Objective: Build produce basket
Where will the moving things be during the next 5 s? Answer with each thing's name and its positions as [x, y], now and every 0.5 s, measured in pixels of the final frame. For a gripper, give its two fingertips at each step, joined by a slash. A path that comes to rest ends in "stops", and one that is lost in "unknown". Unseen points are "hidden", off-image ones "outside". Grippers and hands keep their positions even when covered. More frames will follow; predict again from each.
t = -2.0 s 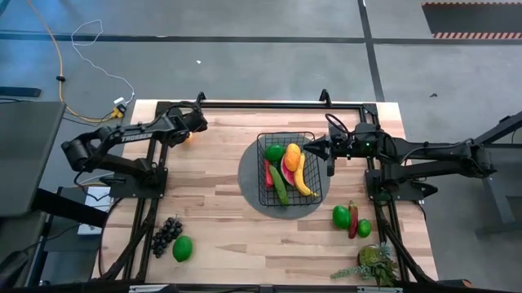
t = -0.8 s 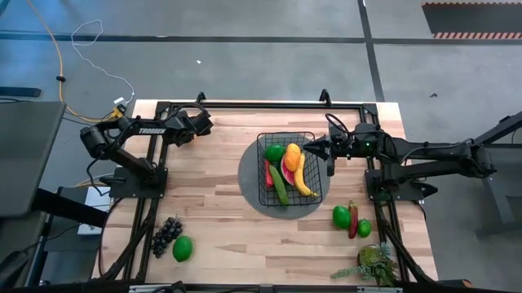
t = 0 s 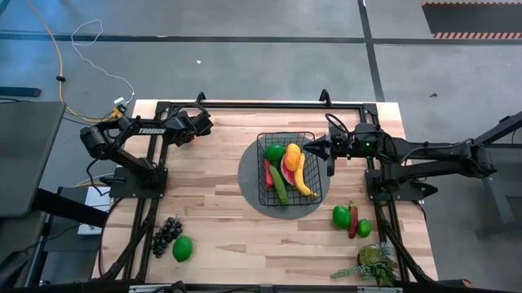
yellow mango: [188, 131] [198, 109] [215, 103] [221, 124] [226, 145] [228, 149] [245, 145] [265, 149] [280, 160] [290, 166] [292, 164]
robot's left gripper: [182, 133]/[193, 131] [192, 111]/[203, 108] [216, 100]/[218, 106] [228, 141]/[225, 154] [228, 140]/[228, 157] [229, 142]/[229, 159] [239, 142]/[239, 157] [277, 141]/[278, 157] [286, 158]/[293, 168] [284, 161]/[293, 167] [288, 161]/[293, 173]

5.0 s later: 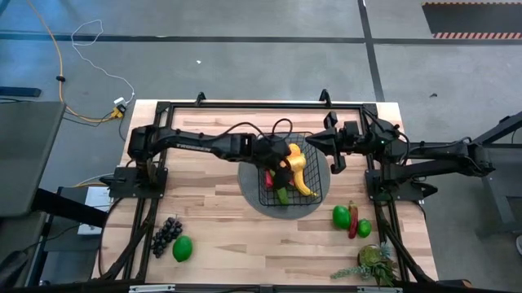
yellow mango: [292, 164] [297, 179] [297, 187] [296, 190] [295, 195] stops
robot's left gripper: [288, 161]/[293, 173] [297, 171]/[298, 185] [295, 181]/[295, 194] [295, 180]/[295, 196] [295, 175]/[295, 193] [282, 130]/[286, 147] [254, 129]/[256, 144] [234, 137]/[235, 155] [234, 137]/[235, 152] [234, 147]/[234, 147] [223, 142]/[223, 143]

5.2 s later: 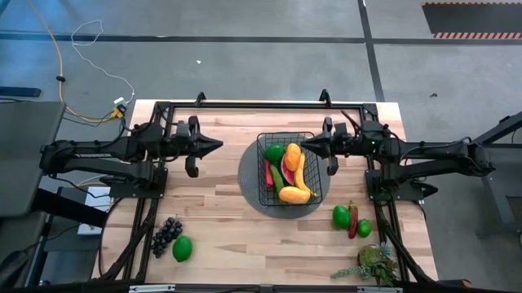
large green lime: [342, 216] [342, 216] [342, 216] [342, 216] [342, 216] [342, 216] [342, 216] [342, 216] [342, 216] [328, 202] [311, 185]
robot's right gripper: [301, 144]/[301, 144] [300, 144]/[301, 136] [299, 150]/[301, 134] [306, 165]/[305, 146] [344, 190]/[360, 184] [339, 217]/[357, 215] [337, 213]/[352, 207] [334, 219]/[349, 212] [332, 220]/[348, 213] [335, 220]/[347, 213] [324, 234]/[327, 225]

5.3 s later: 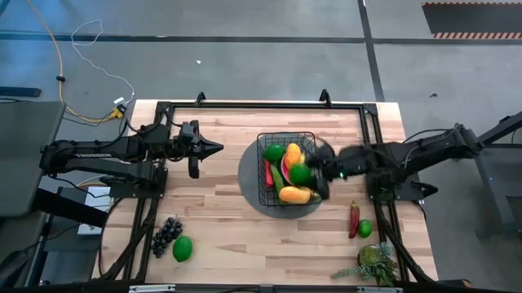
large green lime: [301, 174] [302, 136] [305, 137] [305, 140] [305, 140] [299, 146] [289, 159] [285, 166] [285, 167] [288, 173] [290, 177]
robot's right gripper: [296, 184]/[297, 171] [294, 138]/[299, 124] [300, 145]/[303, 133] [300, 148]/[302, 133] [300, 148]/[302, 133] [295, 148]/[298, 134] [282, 169]/[289, 158] [279, 175]/[286, 165] [278, 175]/[286, 164] [276, 178]/[286, 164] [288, 164]/[296, 148]

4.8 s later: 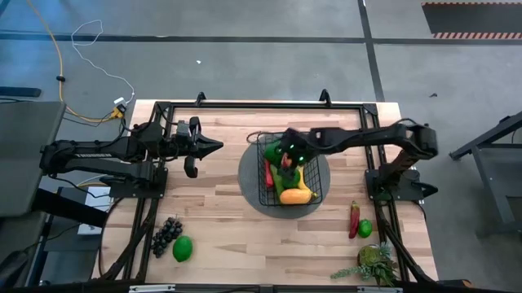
robot's left gripper: [223, 145]/[223, 145] [224, 146]/[224, 146] [224, 144]/[224, 144] [223, 148]/[223, 148] [223, 148]/[223, 148] [223, 148]/[223, 148] [223, 148]/[223, 148] [223, 143]/[223, 148] [223, 133]/[224, 147] [223, 134]/[225, 149] [192, 188]/[199, 201]
robot's right gripper: [278, 174]/[287, 160] [299, 164]/[306, 152] [312, 144]/[309, 131] [307, 147]/[310, 129] [307, 148]/[308, 138] [307, 147]/[307, 144] [307, 147]/[307, 147] stops

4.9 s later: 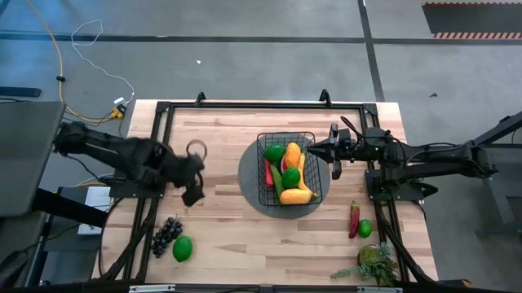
dark grape bunch: [166, 236] [166, 236] [166, 236] [166, 236] [166, 236] [166, 237] [171, 231] [196, 204] [212, 169] [227, 142] [252, 143]
robot's left gripper: [198, 182]/[204, 196] [166, 209]/[179, 219] [168, 212]/[181, 220] [172, 213]/[183, 220] [172, 215]/[180, 220] [176, 218]/[177, 218] [178, 219]/[178, 219] [206, 194]/[206, 194] [221, 159]/[221, 159] [233, 129]/[233, 129] [256, 130]/[256, 130]

